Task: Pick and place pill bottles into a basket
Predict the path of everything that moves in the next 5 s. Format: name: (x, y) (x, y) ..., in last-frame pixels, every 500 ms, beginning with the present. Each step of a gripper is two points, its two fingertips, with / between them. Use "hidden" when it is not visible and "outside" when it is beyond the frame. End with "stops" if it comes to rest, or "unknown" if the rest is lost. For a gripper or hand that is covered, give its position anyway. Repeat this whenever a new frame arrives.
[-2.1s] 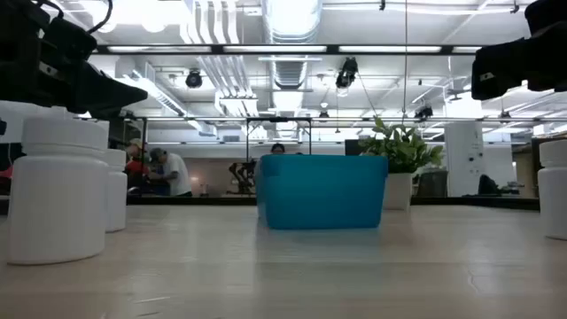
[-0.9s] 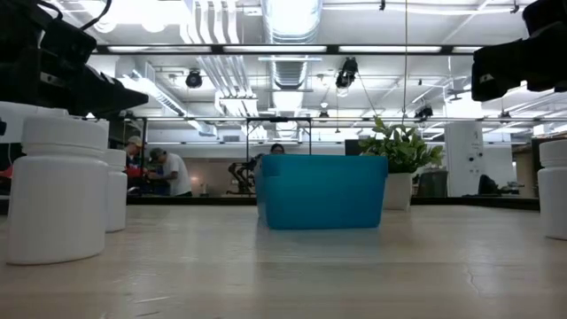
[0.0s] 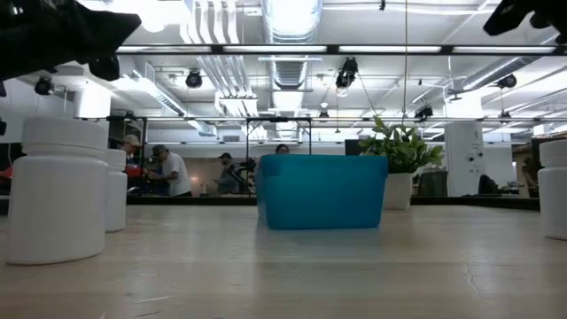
robot's left gripper: (138, 17)/(138, 17) (137, 12)/(137, 12) (141, 26)/(141, 26) (145, 47)/(145, 47) stops
robot's right gripper: outside outside outside outside outside outside (565, 4)/(563, 5) outside/(556, 25) outside/(542, 60) outside/(544, 100) outside/(547, 151)

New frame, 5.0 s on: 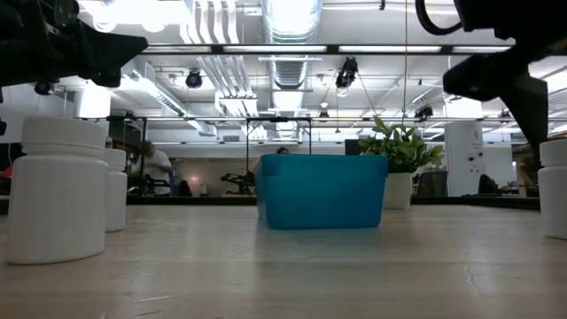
white pill bottle: (562, 190) (564, 190) (562, 183) (552, 166) (543, 149) (500, 121) (433, 85) (389, 94) (369, 125) (341, 146) (324, 162)
robot's right gripper: outside/(547, 151) outside/(548, 181) outside/(553, 205) outside/(560, 205) outside/(543, 181) (524, 113)/(484, 126) (440, 89)/(417, 100) (392, 97)/(377, 106) (365, 124)/(354, 129) (330, 137)/(322, 140) (319, 169)/(311, 171)

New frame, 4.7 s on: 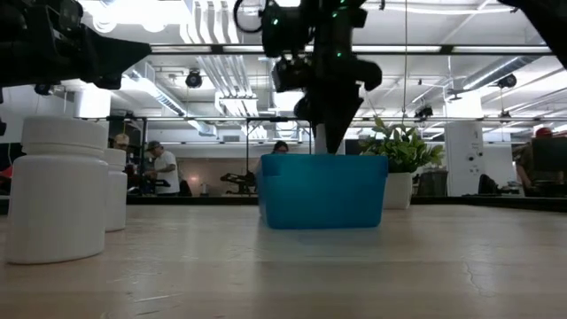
white pill bottle: (329, 152) (321, 168) (322, 171) hidden hidden hidden hidden hidden hidden hidden hidden
robot's right gripper: (330, 154)/(321, 157) (320, 172)/(312, 173) (322, 175)/(313, 176) (327, 175)/(316, 177) (329, 176)/(318, 177) (337, 175)/(324, 176) (331, 143)/(321, 144) (339, 90)/(327, 96) (383, 62)/(360, 74) (449, 28)/(411, 48) outside/(474, 27)

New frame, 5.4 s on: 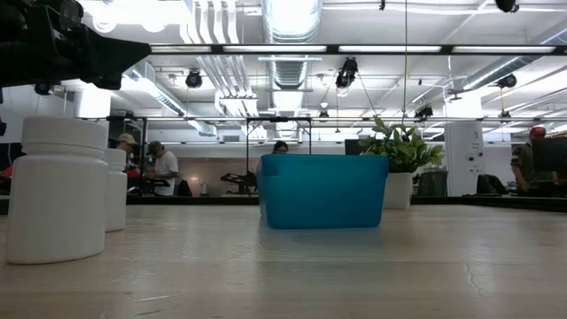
robot's right gripper: outside/(517, 7) outside outside outside outside outside outside outside outside outside outside

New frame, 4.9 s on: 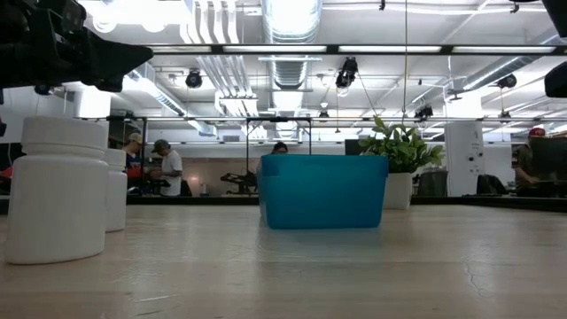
white pill bottle: hidden hidden hidden (516, 64) (446, 83) (399, 84) (356, 110) (336, 145) (336, 167) (338, 179) hidden
robot's right gripper: outside outside outside (528, 48)/(499, 62) (453, 72)/(435, 82) (405, 72)/(392, 81) (359, 92)/(347, 98) (338, 136)/(327, 139) (338, 156)/(327, 157) (341, 168)/(330, 168) (345, 169)/(329, 170)

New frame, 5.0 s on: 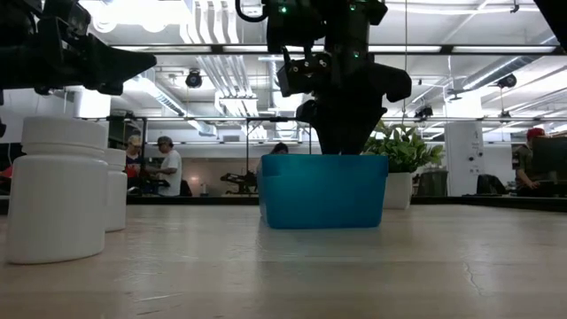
robot's right gripper: (345, 169)/(330, 170) (351, 156)/(336, 158) (330, 106)/(319, 112) (319, 87)/(305, 95) (282, 59)/(271, 70) (252, 0)/(239, 21) (205, 50)/(194, 67) (112, 98)/(105, 112) (71, 113)/(68, 123) (46, 98)/(47, 109) (46, 122)/(46, 130)

